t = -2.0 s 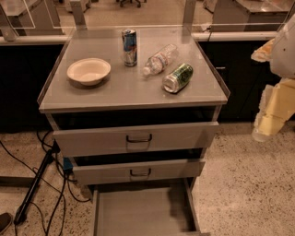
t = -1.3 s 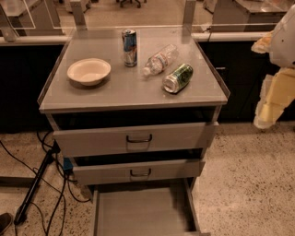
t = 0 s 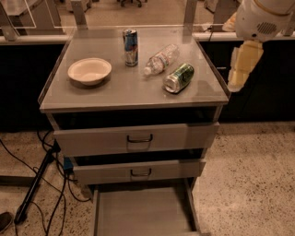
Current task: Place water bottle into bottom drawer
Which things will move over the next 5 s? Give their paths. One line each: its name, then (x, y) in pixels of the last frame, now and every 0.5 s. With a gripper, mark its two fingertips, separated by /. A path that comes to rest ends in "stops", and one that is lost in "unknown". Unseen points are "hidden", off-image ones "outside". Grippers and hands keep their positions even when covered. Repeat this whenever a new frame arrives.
robot gripper: (233, 89)/(223, 28) (224, 78)/(213, 20) (218, 73)/(205, 16) (210, 68)/(195, 13) (205, 66)/(189, 13) (198, 63)/(180, 10) (185, 59)/(166, 4) (182, 60)/(162, 5) (179, 62)/(158, 10) (177, 65)/(154, 15) (176, 67)/(152, 19)

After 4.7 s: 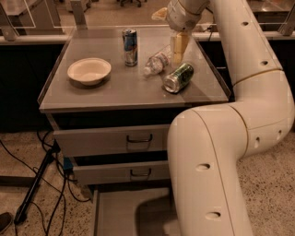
robot gripper: (176, 66)/(153, 17) (176, 68)/(152, 20) (177, 70)/(152, 23) (184, 70)/(164, 21) (191, 57)/(172, 10) (194, 44)/(177, 0) (189, 46)/(171, 0) (183, 47)/(163, 0) (179, 46)/(159, 0) (177, 48)/(156, 1) (177, 56)/(154, 5)

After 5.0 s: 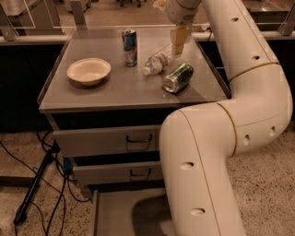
robot gripper: (177, 56)/(154, 5) (170, 56)/(145, 6) (163, 56)/(136, 6) (164, 59)/(138, 11) (169, 68)/(146, 24) (165, 69)/(143, 25) (162, 71)/(140, 26) (159, 73)/(138, 28) (159, 76)/(138, 31) (158, 77)/(138, 36) (155, 75)/(140, 44)

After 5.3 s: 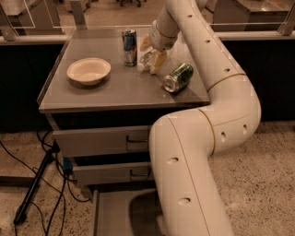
clear plastic water bottle: (157, 55) (157, 55) (157, 55) (157, 53) (159, 47) (160, 34) (161, 30) (168, 25) (175, 20) (173, 26) (170, 33)
robot gripper: (153, 73)/(141, 50) (149, 70)/(141, 53) (149, 69)/(141, 53) (149, 67)/(142, 52) (151, 61)/(143, 46) (152, 49)/(144, 33) (153, 45)/(145, 28) (160, 40)/(151, 23) (166, 35)/(157, 18) (165, 41)/(154, 22) (163, 47)/(152, 28)

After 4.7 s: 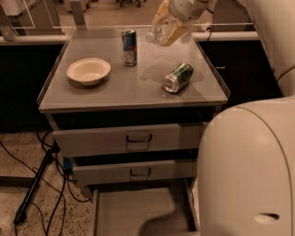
clear plastic water bottle: (170, 31) (170, 34) (169, 39) (166, 45) (164, 49) (166, 54) (171, 64) (170, 70) (168, 82) (166, 97) (164, 111)
robot gripper: (163, 45)/(152, 27) (163, 48)/(152, 28) (163, 53)/(152, 32) (162, 60)/(150, 37) (162, 64)/(149, 40) (164, 69)/(150, 43) (171, 80)/(158, 50) (169, 87)/(157, 56) (168, 99)/(154, 69) (166, 115)/(151, 85) (164, 128)/(149, 99)

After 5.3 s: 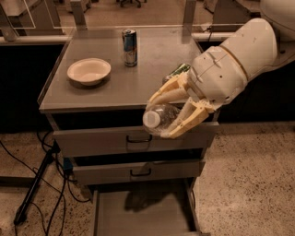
clear plastic water bottle: (163, 119) (149, 133) (145, 141) (145, 159) (146, 168) (149, 173) (152, 178) (147, 182) (143, 185) (142, 191) (143, 193)
robot gripper: (163, 136)/(147, 107) (151, 148)/(136, 121) (148, 154)/(133, 130) (147, 171)/(134, 147) (148, 180)/(136, 156) (150, 185)/(140, 161) (152, 190)/(143, 166) (147, 193)/(139, 170) (143, 196)/(136, 174) (140, 201)/(135, 180) (141, 202)/(137, 182)

